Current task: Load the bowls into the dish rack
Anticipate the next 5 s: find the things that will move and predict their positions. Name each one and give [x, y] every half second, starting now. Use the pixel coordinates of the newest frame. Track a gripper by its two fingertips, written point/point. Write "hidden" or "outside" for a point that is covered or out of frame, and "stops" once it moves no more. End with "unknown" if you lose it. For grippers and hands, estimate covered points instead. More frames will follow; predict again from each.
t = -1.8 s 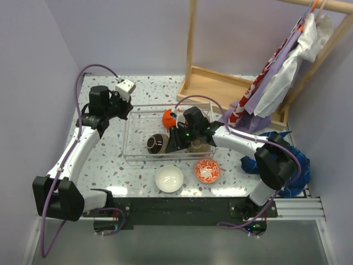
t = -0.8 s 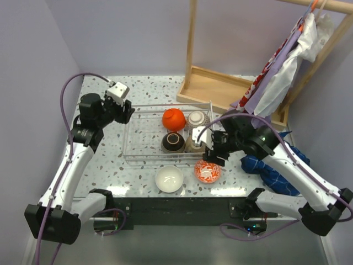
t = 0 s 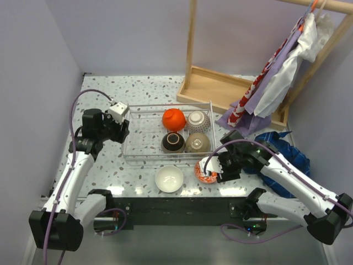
orange and white patterned bowl: [207, 171] [207, 171] [207, 170] [207, 170] [204, 167] [172, 138] [148, 118] [150, 127] [155, 137] stops
robot's left gripper: [120, 126]/[129, 131] [108, 118]/[118, 122] [106, 118]/[116, 122] [106, 119]/[116, 122] [111, 117]/[119, 121] [118, 94]/[121, 96] [126, 99]/[126, 99] [131, 109]/[131, 109] [137, 118]/[137, 118] [141, 130]/[141, 130] [143, 138]/[143, 138]
robot's right gripper: [224, 176]/[221, 163] [218, 179]/[213, 168] [217, 184]/[211, 173] [212, 181]/[212, 181] [209, 177]/[209, 177] [171, 139]/[171, 139] [149, 117]/[149, 117] [151, 123]/[151, 123] [154, 131]/[154, 131] stops

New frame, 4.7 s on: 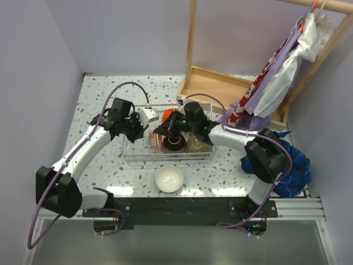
orange and white patterned bowl: [156, 138] [157, 138] [158, 139] [160, 141] [171, 143] [172, 143] stops
robot's left gripper: [143, 136]/[143, 136] [144, 136]/[144, 136] [147, 137]/[147, 137] [152, 137]/[152, 137] [157, 135]/[157, 135] [157, 127]/[157, 127] [135, 107]/[135, 107] [132, 105]/[132, 105] [133, 106]/[133, 106] stops
robot's right gripper: [155, 132]/[155, 132] [156, 132]/[156, 132] [157, 130]/[159, 132] [164, 132]/[169, 133] [181, 142]/[186, 140] [182, 140]/[186, 136] [170, 133]/[170, 133] [165, 143]/[165, 143] [167, 142]/[167, 142] [171, 139]/[171, 139] [174, 133]/[174, 133]

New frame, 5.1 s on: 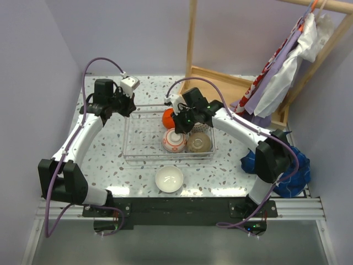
plain white bowl: [169, 179] [169, 179] [169, 179] [169, 179] [168, 178] [165, 176] [155, 146] [143, 110] [132, 112] [129, 116] [135, 121]
robot's left gripper: [136, 108]/[136, 108] [134, 101]/[138, 104] [131, 79]/[140, 84] [129, 81]/[139, 86] [127, 86]/[137, 92] [116, 86]/[128, 92] [103, 82]/[115, 86] [93, 70]/[103, 74] [108, 83]/[108, 83] [110, 85]/[110, 85] [113, 89]/[113, 89]
robot's right gripper: [176, 132]/[176, 132] [179, 138]/[182, 128] [186, 167]/[183, 154] [182, 184]/[175, 173] [182, 189]/[176, 182] [173, 189]/[173, 189] [148, 167]/[148, 167] [140, 109]/[140, 109] [125, 107]/[125, 107] [128, 109]/[128, 109] [133, 111]/[133, 111]

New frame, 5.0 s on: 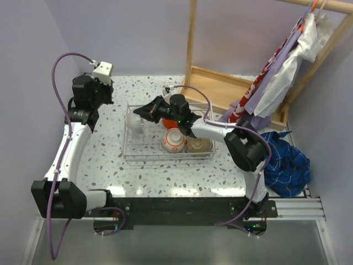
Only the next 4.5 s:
plain white bowl: [135, 121] [137, 122] [137, 127] [136, 130] [136, 132] [137, 135] [144, 132] [149, 131] stops
robot's left gripper: [113, 89]/[113, 89] [116, 89]/[116, 89] [116, 89]/[116, 89] [117, 92]/[117, 92] [117, 92]/[117, 92] [118, 96]/[118, 96] [119, 97]/[119, 97] [119, 95]/[119, 95] [113, 91]/[122, 93] [105, 90]/[125, 95]
robot's right gripper: [135, 112]/[135, 112] [137, 112]/[137, 112] [136, 120]/[136, 120] [135, 121]/[135, 121] [133, 119]/[133, 119] [139, 124]/[141, 127] [144, 123]/[149, 129] [155, 116]/[162, 121] [151, 105]/[163, 104] [184, 108]/[201, 98]

